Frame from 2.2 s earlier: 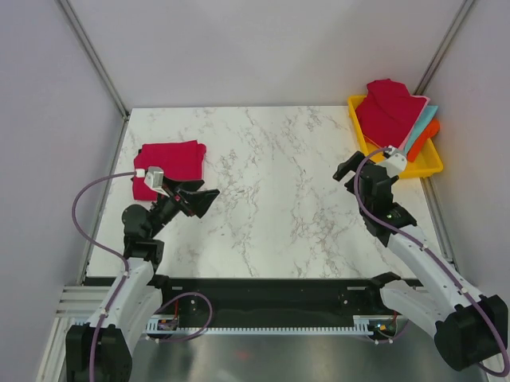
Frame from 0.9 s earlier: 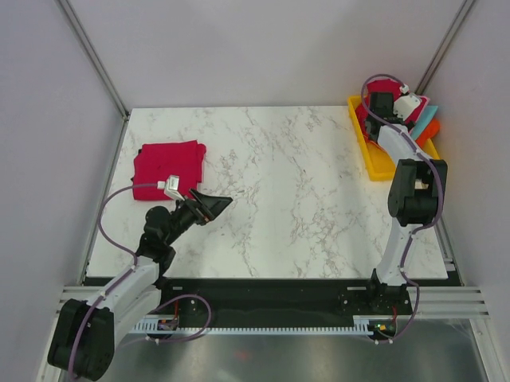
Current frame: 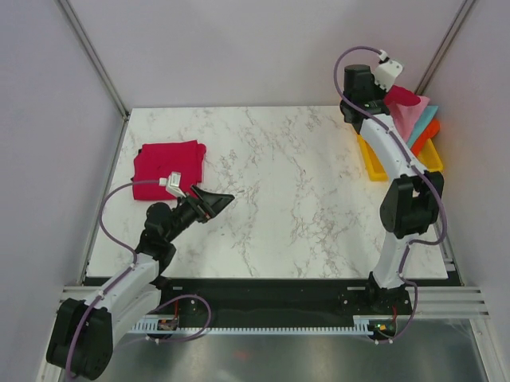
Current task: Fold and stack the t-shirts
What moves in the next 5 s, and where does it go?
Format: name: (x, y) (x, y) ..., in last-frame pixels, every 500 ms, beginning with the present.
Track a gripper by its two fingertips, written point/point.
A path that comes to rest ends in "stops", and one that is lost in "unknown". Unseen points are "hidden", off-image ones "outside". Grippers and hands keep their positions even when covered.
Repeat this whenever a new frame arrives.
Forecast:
red t-shirt: (382, 105) (289, 134) (268, 171) (256, 201) (256, 201) (256, 201) (258, 203) (258, 213) (255, 221) (255, 219) (254, 216)
robot's left gripper: (224, 200)/(233, 196) (216, 196)/(228, 192) (216, 195)/(231, 191) (223, 184)/(237, 179) (235, 178)/(241, 176) (243, 183)/(243, 183) (259, 177)/(259, 177) (251, 182)/(253, 182) (234, 182)/(245, 183) (239, 180)/(239, 180) (266, 192)/(266, 192)
robot's right gripper: (378, 98)/(378, 98) (321, 69)/(347, 83) (289, 177)/(312, 179) (283, 182)/(303, 183) (286, 180)/(308, 181) (289, 178)/(311, 180) (293, 175)/(316, 178) (290, 177)/(313, 179) (289, 178)/(313, 180) (289, 178)/(312, 180) (280, 183)/(302, 183)

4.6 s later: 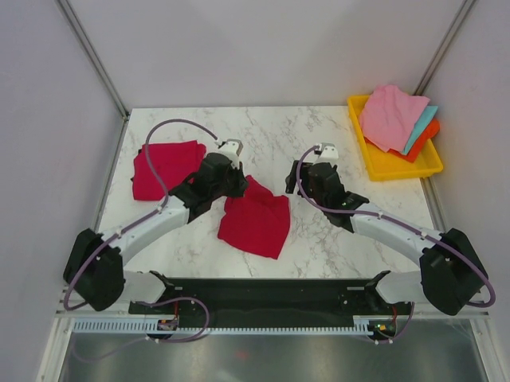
red t-shirt: (255, 218) (253, 215) (244, 214) (267, 181) (275, 151) (265, 190) (268, 195) (269, 195) (270, 194) (283, 191) (274, 188)
robot's left gripper: (248, 183)/(248, 183) (251, 181)/(251, 181) (227, 179)/(227, 179) (300, 128)/(300, 128) (220, 84)/(220, 84) (212, 146)/(212, 146) (210, 176)/(210, 176) (214, 178)/(214, 178) (215, 174)/(215, 174) (225, 177)/(225, 177) (205, 167)/(205, 167)
robot's right gripper: (287, 179)/(309, 180) (279, 183)/(300, 183) (273, 190)/(293, 189) (330, 162)/(353, 174) (340, 167)/(362, 181) (321, 177)/(344, 185) (326, 166)/(342, 173) (327, 166)/(341, 173) (334, 170)/(334, 170) (359, 155)/(359, 155) (326, 168)/(326, 168)

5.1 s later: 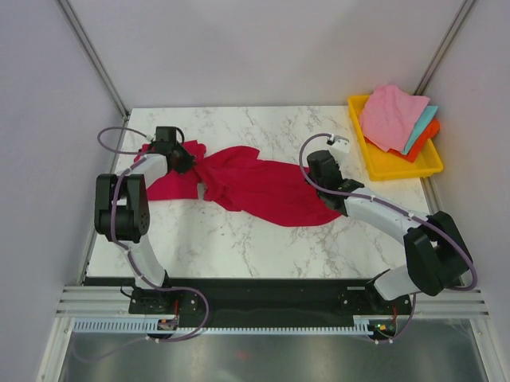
red t-shirt: (269, 188) (242, 188) (259, 184) (260, 169) (259, 184) (260, 197) (264, 192) stops
folded red t-shirt: (167, 170) (158, 176) (150, 176) stops
robot's left gripper: (194, 164)/(194, 164) (150, 160)/(150, 160) (198, 148)/(198, 148) (161, 109)/(161, 109) (108, 115)/(108, 115) (176, 127)/(196, 113) (169, 162)/(189, 147) (187, 216)/(205, 202) (189, 220)/(206, 206) (192, 240)/(209, 228) (204, 244)/(215, 238)
robot's right gripper: (313, 170)/(313, 170) (309, 166)/(309, 166) (350, 159)/(350, 159) (383, 138)/(383, 138) (424, 133)/(424, 133) (341, 110)/(364, 126) (346, 154)/(365, 167) (357, 202)/(371, 214) (358, 211)/(367, 219) (360, 210)/(368, 217) (362, 207)/(362, 207)

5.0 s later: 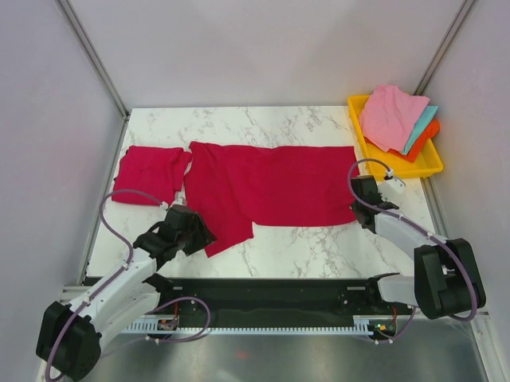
red t-shirt: (265, 190) (265, 190) (265, 190) (266, 189) (267, 188) (268, 187) (267, 186) (267, 185) (293, 171) (368, 177) (433, 202)
robot's left gripper: (204, 244)/(215, 238) (199, 246)/(220, 234) (208, 244)/(208, 244) (208, 226)/(208, 226) (205, 217)/(205, 217) (207, 212)/(207, 212) (207, 213)/(207, 213) (206, 206)/(206, 206) (183, 125)/(183, 125) (46, 112)/(46, 112) (201, 171)/(220, 157)
robot's right gripper: (362, 207)/(362, 207) (362, 208)/(362, 208) (362, 207)/(365, 210) (356, 207)/(369, 219) (359, 209)/(369, 220) (360, 214)/(371, 226) (364, 218)/(366, 220) (365, 201)/(365, 201) (370, 139)/(370, 139) (487, 116)/(487, 116) (414, 110)/(414, 110)

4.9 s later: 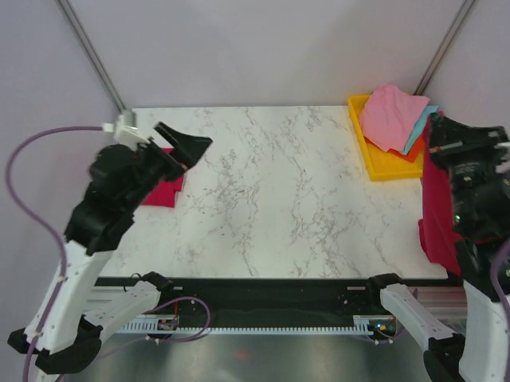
red t-shirt: (443, 207) (357, 170) (299, 163) (299, 175) (308, 180) (308, 181) (309, 182) (311, 187) (276, 186) (269, 223) (268, 204)
robot's left gripper: (190, 152)/(208, 138) (219, 180)/(236, 173) (236, 187)/(255, 182) (240, 195)/(257, 190) (234, 184)/(250, 180) (234, 187)/(246, 183) (245, 189)/(245, 189) (235, 173)/(235, 173) (192, 148)/(192, 148) (101, 148)/(101, 148) (195, 81)/(195, 81)
robot's right gripper: (435, 111)/(435, 111) (378, 45)/(378, 45) (356, 90)/(356, 90) (370, 135)/(370, 135) (397, 145)/(397, 145) (396, 148)/(396, 148) (396, 148)/(396, 148) (388, 149)/(388, 149) (389, 127)/(389, 127) (459, 134)/(459, 134) (368, 115)/(368, 115)

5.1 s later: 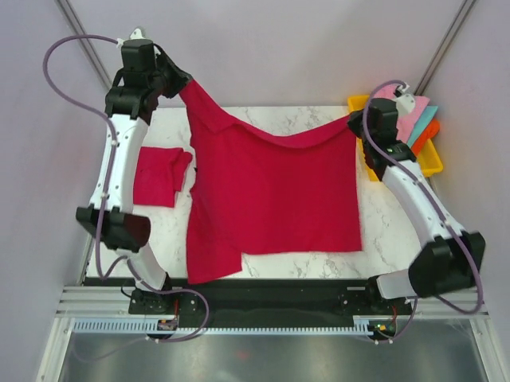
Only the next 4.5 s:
red t-shirt: (267, 191) (259, 139) (275, 114) (272, 158) (266, 107) (275, 117) (266, 157) (268, 173) (269, 168) (269, 162)
robot's left gripper: (191, 76)/(191, 76) (191, 52)/(191, 52) (137, 20)/(137, 20) (169, 33)/(169, 33) (175, 11)/(175, 11) (203, 90)/(203, 90) (199, 170)/(199, 170) (197, 215)/(197, 215) (195, 187)/(195, 187) (200, 171)/(200, 171)
robot's right gripper: (354, 113)/(354, 113) (353, 85)/(353, 85) (433, 60)/(433, 60) (383, 57)/(383, 57) (394, 27)/(394, 27) (355, 112)/(355, 112) (353, 168)/(353, 168) (365, 206)/(365, 206) (367, 197)/(367, 197) (363, 185)/(363, 185)

